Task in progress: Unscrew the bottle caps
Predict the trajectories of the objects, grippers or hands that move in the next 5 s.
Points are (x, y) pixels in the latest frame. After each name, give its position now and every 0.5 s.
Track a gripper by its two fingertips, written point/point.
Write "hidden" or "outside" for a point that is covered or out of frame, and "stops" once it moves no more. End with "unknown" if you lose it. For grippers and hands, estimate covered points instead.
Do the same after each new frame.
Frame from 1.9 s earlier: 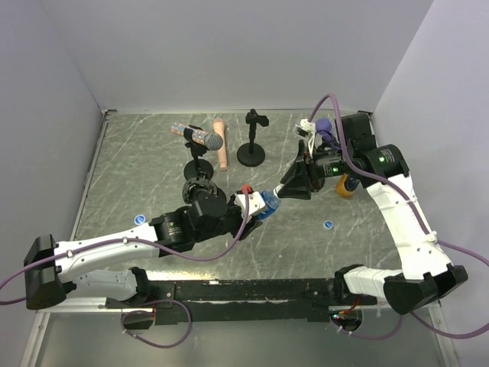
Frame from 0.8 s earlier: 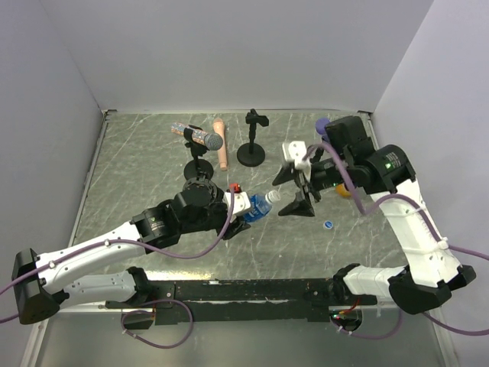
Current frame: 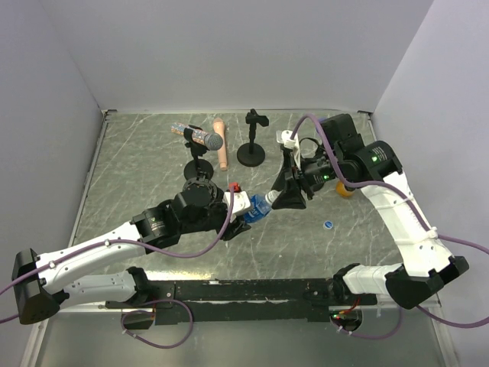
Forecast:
blue-label water bottle: (253, 210) (251, 214) (252, 219) (253, 220) (251, 216) (250, 217) (251, 218) (252, 222) (254, 241) (256, 238) (250, 222)
white bottle cap: (272, 197) (270, 202) (275, 214) (279, 218) (277, 210) (272, 206) (273, 205) (272, 206) (272, 227) (280, 227) (271, 207)
robot's left gripper: (245, 213)/(250, 226) (243, 215)/(248, 229) (237, 213)/(240, 228) (243, 214)/(244, 229) (240, 213)/(243, 227) (241, 216)/(245, 230) (243, 219)/(248, 232) (245, 223)/(250, 236) (251, 250)/(250, 262) (247, 243)/(247, 255) (239, 229)/(243, 240)
robot's right gripper: (272, 207)/(271, 191) (270, 205)/(269, 197) (274, 218)/(268, 209) (282, 225)/(278, 222) (283, 232)/(277, 198) (267, 207)/(274, 192) (272, 210)/(278, 204) (273, 206)/(276, 202) (278, 240)/(273, 229) (279, 242)/(267, 219) (274, 197)/(281, 177)

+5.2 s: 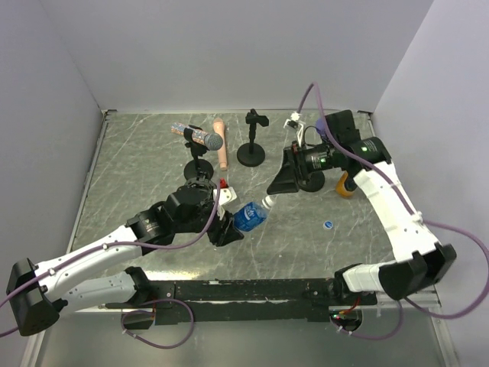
robot's right gripper: (267, 191)/(275, 182) (268, 194)/(274, 190) (267, 192)/(275, 188) (271, 192)/(272, 191) (272, 209)/(269, 200) (274, 220)/(267, 200) (265, 204)/(267, 178) (260, 208)/(265, 195) (258, 210)/(262, 204) (259, 207)/(262, 201) (262, 205)/(263, 199)

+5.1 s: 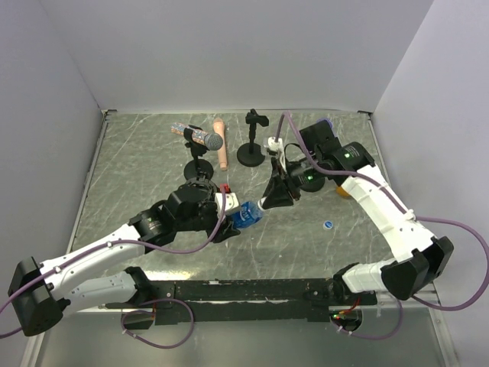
blue-label water bottle: (245, 216) (247, 226) (247, 235) (244, 237) (245, 236) (248, 236) (249, 231) (251, 228) (250, 224) (247, 217) (247, 214)
white bottle cap: (263, 203) (267, 219) (270, 233) (268, 235) (271, 234) (274, 235) (272, 223) (273, 218) (270, 215) (265, 205) (265, 201)
robot's left gripper: (236, 220)/(239, 232) (239, 227)/(240, 239) (238, 234)/(238, 246) (236, 235)/(236, 248) (237, 233)/(237, 245) (238, 231)/(238, 244) (241, 234)/(242, 246) (243, 232)/(244, 243) (238, 230)/(241, 241) (239, 220)/(243, 231) (239, 220)/(244, 230)
robot's right gripper: (263, 206)/(263, 199) (269, 224)/(265, 214) (275, 238)/(270, 233) (273, 239)/(268, 235) (275, 239)/(271, 233) (277, 238)/(273, 230) (275, 230)/(270, 222) (275, 237)/(267, 223) (270, 205)/(270, 177) (262, 205)/(268, 197) (264, 203)/(268, 198)

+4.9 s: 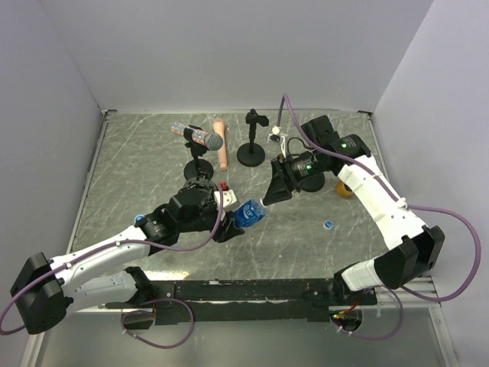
blue-label water bottle: (247, 214) (247, 215) (248, 222) (239, 217) (239, 209) (239, 205) (244, 208) (263, 212) (271, 213) (284, 212) (348, 201)
white bottle cap: (264, 201) (265, 201) (276, 223) (290, 186) hidden hidden hidden (329, 239) stops
robot's left gripper: (239, 220)/(243, 230) (240, 221)/(244, 231) (238, 226)/(241, 238) (232, 221)/(236, 233) (234, 211)/(238, 223) (235, 211)/(240, 223) (241, 214)/(245, 226) (258, 218)/(261, 230) (265, 220)/(267, 232) (260, 208)/(269, 232) (237, 189)/(251, 216)
robot's right gripper: (263, 203)/(268, 198) (265, 202)/(267, 197) (276, 229)/(272, 219) (290, 190)/(291, 181) (339, 231)/(344, 225) (328, 241)/(333, 234) (324, 227)/(334, 212) (291, 235)/(286, 204) (277, 230)/(273, 203) (279, 219)/(278, 207) (345, 200)/(353, 191)

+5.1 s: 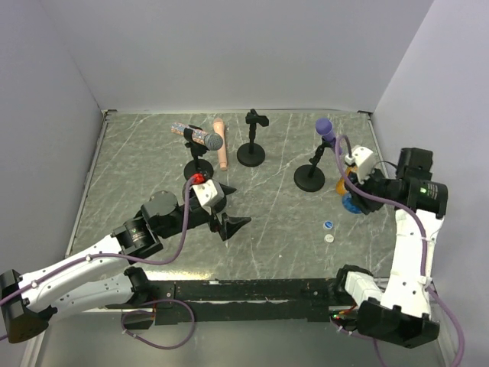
blue-label water bottle: (355, 200) (367, 200) stops
robot's left gripper: (236, 190)/(250, 217) (235, 191)/(249, 218) (233, 190)/(247, 217) (231, 189)/(246, 217) (230, 184)/(246, 210) (210, 158)/(234, 175) (165, 155)/(195, 162) (133, 195)/(157, 187) (126, 217)/(156, 205) (135, 227)/(152, 221) (139, 225)/(149, 222)
robot's right gripper: (352, 201)/(361, 192) (363, 200)/(373, 194) (358, 202)/(370, 194) (359, 196)/(379, 184) (364, 186)/(388, 170) (360, 174)/(385, 157) (322, 174)/(339, 152) (295, 194)/(305, 171) stops

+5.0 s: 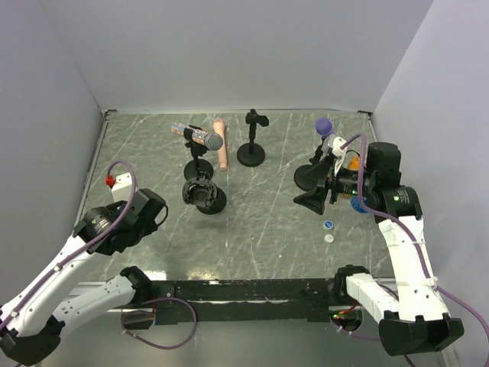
clear bottle with blue-and-white cap: (152, 235) (165, 232) (246, 202) (268, 194) (278, 190) (285, 187) (289, 174) (291, 173) (291, 176) (269, 191) (256, 211)
robot's left gripper: (139, 225)/(149, 222) (159, 225)/(168, 225) (255, 193)/(260, 199) (271, 186)/(276, 192) (280, 181)/(285, 188) (243, 161)/(262, 175) (261, 200)/(275, 223) (278, 187)/(300, 205) (288, 193)/(299, 201) (257, 210)/(266, 221) (245, 216)/(251, 230)
robot's right gripper: (294, 198)/(303, 174) (284, 223)/(285, 195) (269, 233)/(268, 205) (276, 213)/(283, 190) (269, 215)/(273, 196) (274, 204)/(277, 192) (276, 186)/(283, 178) (277, 184)/(285, 180) (278, 183)/(287, 179) (290, 195)/(300, 175) (276, 203)/(281, 188)

